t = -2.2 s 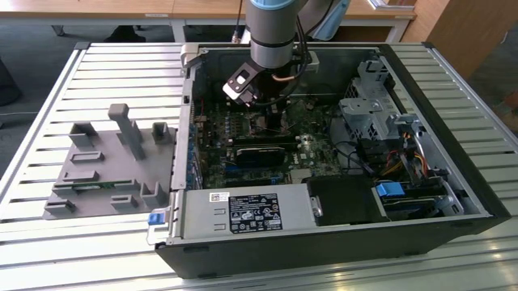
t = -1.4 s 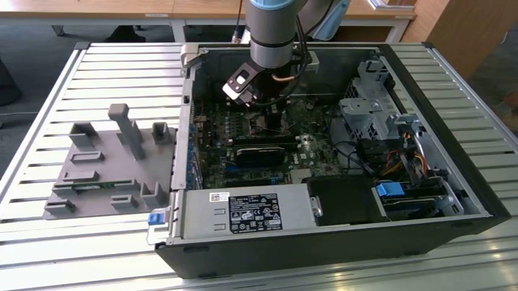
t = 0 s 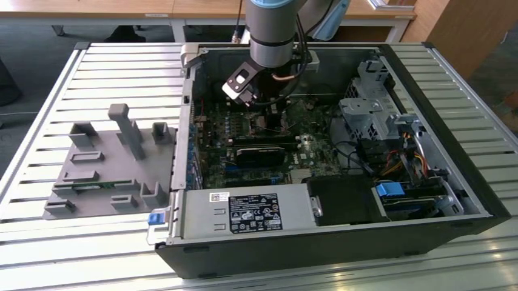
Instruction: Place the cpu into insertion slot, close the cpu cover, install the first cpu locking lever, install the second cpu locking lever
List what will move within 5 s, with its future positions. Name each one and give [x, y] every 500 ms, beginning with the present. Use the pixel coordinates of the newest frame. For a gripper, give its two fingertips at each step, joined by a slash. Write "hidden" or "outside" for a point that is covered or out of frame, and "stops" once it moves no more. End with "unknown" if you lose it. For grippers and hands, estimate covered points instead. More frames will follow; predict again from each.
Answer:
gripper: [269, 136]/[266, 120] [269, 137]/[266, 121] [269, 137]/[266, 121] [269, 136]/[266, 120] [269, 134]/[266, 119] [269, 130]/[267, 122] [268, 127]/[267, 124] stops

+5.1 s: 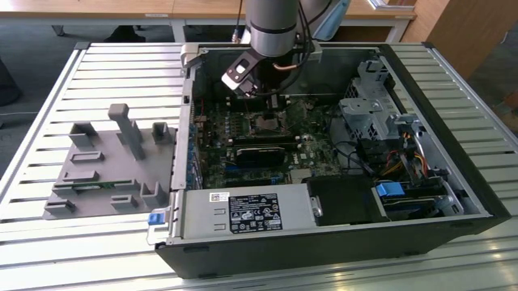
gripper: [268, 123]/[268, 123] [268, 122]/[268, 122] [268, 121]/[268, 121] [269, 117]/[269, 117] [270, 111]/[269, 111] [270, 105]/[270, 105] [271, 107]/[271, 107] [271, 109]/[271, 109] [276, 108]/[276, 108] [286, 110]/[286, 109] [289, 110]/[289, 109]

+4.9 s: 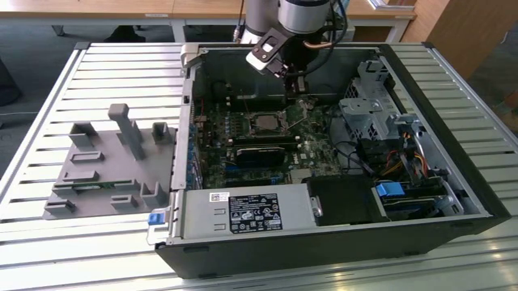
gripper: [289, 110]/[289, 109] [291, 110]/[291, 110] [292, 110]/[292, 110] [293, 110]/[293, 110] [295, 110]/[295, 110] [300, 110]/[300, 109] [304, 110]/[303, 110] [307, 109]/[307, 109] stops

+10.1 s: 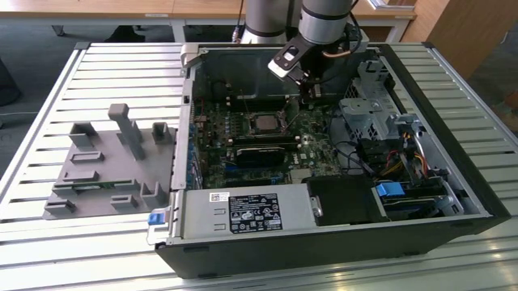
metal CPU socket cover: [291, 112] [289, 111] [288, 111] [287, 111] [287, 111] [286, 111] [285, 111] [284, 111] [282, 111] [280, 112] [277, 112]
gripper: [302, 113]/[302, 113] [299, 113]/[299, 113] [298, 113]/[298, 113] [297, 114]/[297, 113] [297, 114]/[297, 114] [295, 114]/[295, 114] [292, 114]/[292, 114] [290, 115]/[290, 114] [287, 116]/[287, 116] [283, 118]/[283, 117] [279, 119]/[279, 119]

